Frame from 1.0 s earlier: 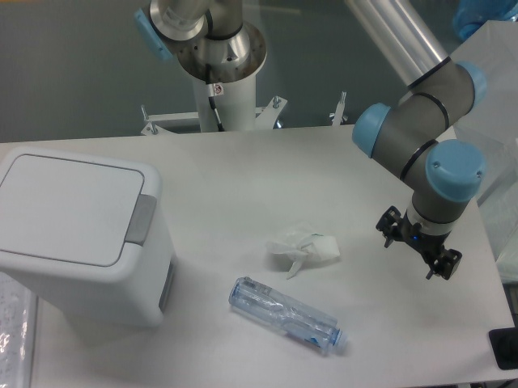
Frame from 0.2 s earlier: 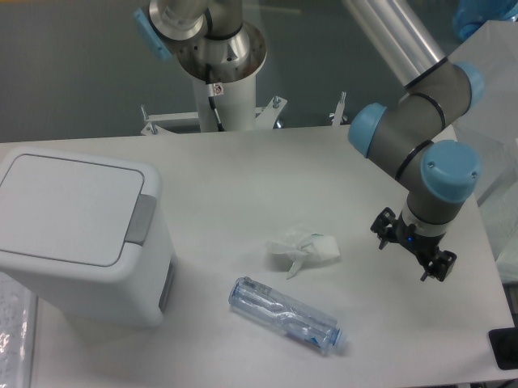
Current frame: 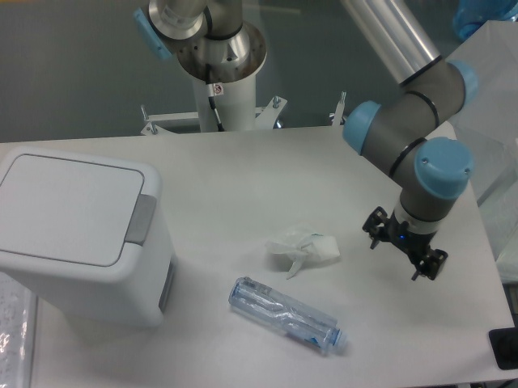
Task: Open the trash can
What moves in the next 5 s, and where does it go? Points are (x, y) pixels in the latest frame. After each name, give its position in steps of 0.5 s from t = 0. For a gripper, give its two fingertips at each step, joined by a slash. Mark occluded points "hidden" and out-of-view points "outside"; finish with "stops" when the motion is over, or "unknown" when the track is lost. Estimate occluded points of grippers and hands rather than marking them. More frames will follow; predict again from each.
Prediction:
gripper: (421, 271)/(381, 245) (400, 267)/(360, 244) (363, 270)/(325, 245) (315, 295)/(261, 275) (231, 254)/(175, 227) (196, 252)/(141, 222) (199, 259)/(144, 229) (223, 255)/(168, 232) (215, 254)/(159, 230) (206, 254)/(150, 229) (205, 255)/(150, 230)

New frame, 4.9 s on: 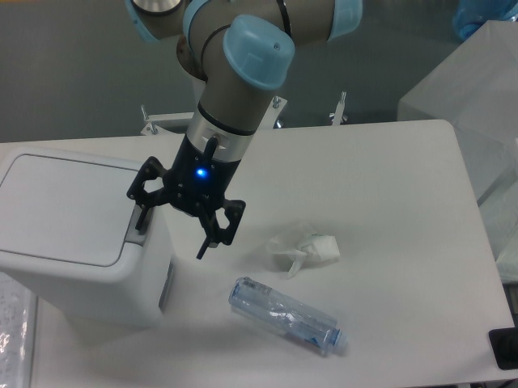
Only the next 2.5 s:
white trash can lid: (68, 209) (68, 209) (15, 165) (14, 170) (13, 175) (12, 179)
gripper: (204, 255)/(149, 230) (205, 256)/(150, 232) (205, 256)/(150, 232) (212, 256)/(154, 230) (289, 269)/(228, 248) (381, 280)/(325, 263)

